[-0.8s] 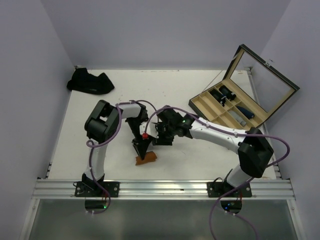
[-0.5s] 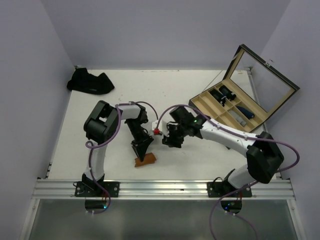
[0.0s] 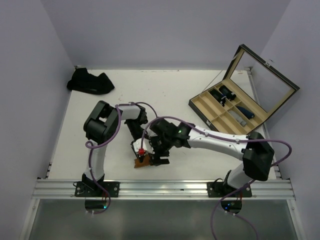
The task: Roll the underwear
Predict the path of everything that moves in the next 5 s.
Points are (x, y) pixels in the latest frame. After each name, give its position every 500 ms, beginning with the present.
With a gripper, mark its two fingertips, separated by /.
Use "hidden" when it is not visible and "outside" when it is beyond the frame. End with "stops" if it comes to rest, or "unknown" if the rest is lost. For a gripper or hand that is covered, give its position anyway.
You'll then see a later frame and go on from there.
brown rolled underwear: (145, 161) (144, 161) (144, 161) (142, 162) (138, 162) (136, 160) (151, 145) (167, 124) (191, 101) (215, 95) hidden
robot's left gripper: (141, 161)/(142, 161) (141, 161)/(142, 161) (141, 160)/(142, 161) (140, 160)/(141, 161) (135, 160)/(136, 160) (130, 122)/(138, 130) (122, 92)/(135, 102) (123, 88)/(136, 97) (124, 83)/(138, 92) (129, 84)/(141, 93) (128, 86)/(140, 95)
robot's right gripper: (156, 165)/(151, 151) (150, 166)/(145, 154) (149, 165)/(146, 155) (148, 166)/(145, 155) (143, 166)/(141, 158) (141, 164)/(139, 156) (153, 149)/(155, 143) (169, 129)/(174, 125) (191, 105)/(197, 103) (218, 100)/(225, 96) (218, 96)/(224, 92)

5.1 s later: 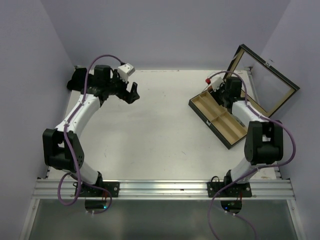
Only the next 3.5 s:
robot's left gripper: (127, 88)/(139, 97) (127, 89)/(139, 98) (127, 91)/(139, 100) (127, 92)/(139, 101) (128, 91)/(139, 100) (128, 91)/(139, 99) (128, 85)/(140, 92) (121, 94)/(132, 101)
robot's right gripper: (217, 97)/(223, 92) (211, 106)/(215, 101) (209, 108)/(213, 104) (209, 109)/(213, 104) (209, 114)/(214, 108) (209, 108)/(215, 102) (201, 97)/(208, 90) (184, 132)/(191, 122)

